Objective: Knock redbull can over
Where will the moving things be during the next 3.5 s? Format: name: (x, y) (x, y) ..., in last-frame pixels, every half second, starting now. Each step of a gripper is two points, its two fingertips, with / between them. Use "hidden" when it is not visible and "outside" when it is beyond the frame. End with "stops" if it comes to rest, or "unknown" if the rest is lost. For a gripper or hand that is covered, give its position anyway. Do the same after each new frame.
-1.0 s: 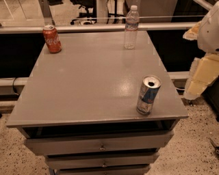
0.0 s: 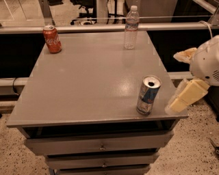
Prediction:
blue and silver Red Bull can: (148, 95) (148, 95) (148, 95) (145, 94) (135, 90) (111, 88) (102, 90) (101, 90)
white robot gripper with yellow fingers: (174, 56)/(167, 111) (168, 58)/(157, 107) (168, 59)/(156, 104) (160, 61)/(147, 103) (144, 61)/(131, 100) (128, 56)/(114, 93) (126, 52)/(113, 88) (128, 50)/(114, 86)

